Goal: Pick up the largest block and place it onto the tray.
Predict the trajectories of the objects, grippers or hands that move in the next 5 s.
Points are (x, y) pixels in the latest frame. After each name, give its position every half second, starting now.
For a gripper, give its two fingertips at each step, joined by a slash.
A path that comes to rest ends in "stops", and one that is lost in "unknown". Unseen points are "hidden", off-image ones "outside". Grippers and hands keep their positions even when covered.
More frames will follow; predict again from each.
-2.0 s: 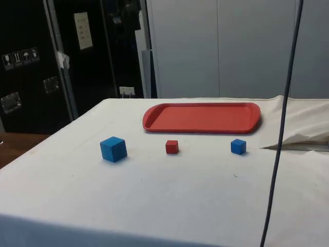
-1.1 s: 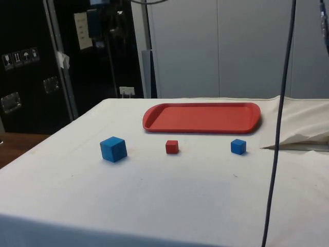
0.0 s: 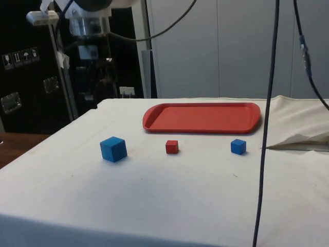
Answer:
large blue block: (114, 149) (114, 149) (114, 149) (114, 149) (114, 149) (114, 149) (113, 149) (111, 146) (107, 135) (104, 123) (106, 113)
black robot gripper: (93, 107)/(111, 96) (94, 120)/(112, 109) (96, 132)/(114, 118) (98, 141)/(116, 127) (100, 149)/(119, 133) (102, 154)/(121, 138) (104, 155)/(120, 140) (106, 151)/(116, 140) (102, 140)/(113, 129) (99, 128)/(110, 118) (100, 117)/(111, 107)

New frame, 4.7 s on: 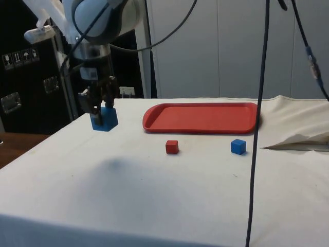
large blue block: (104, 119) (107, 108) (110, 98) (121, 94) (134, 93) (147, 91) (162, 92) (174, 97) (179, 98) (185, 101) (188, 108)
black robot gripper: (98, 123)/(109, 113) (102, 113)/(113, 103) (106, 102)/(116, 93) (117, 98)/(126, 89) (131, 97)/(138, 88) (145, 95)/(151, 87) (159, 96)/(164, 87) (173, 101)/(177, 93) (177, 101)/(182, 93) (184, 105)/(188, 97) (186, 111)/(191, 103)

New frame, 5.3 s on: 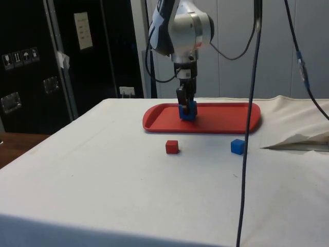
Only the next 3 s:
black robot gripper: (186, 113)/(190, 105) (184, 109)/(190, 100) (181, 105)/(189, 96) (177, 98)/(186, 88) (173, 88)/(181, 79) (168, 80)/(176, 71) (162, 76)/(170, 66)

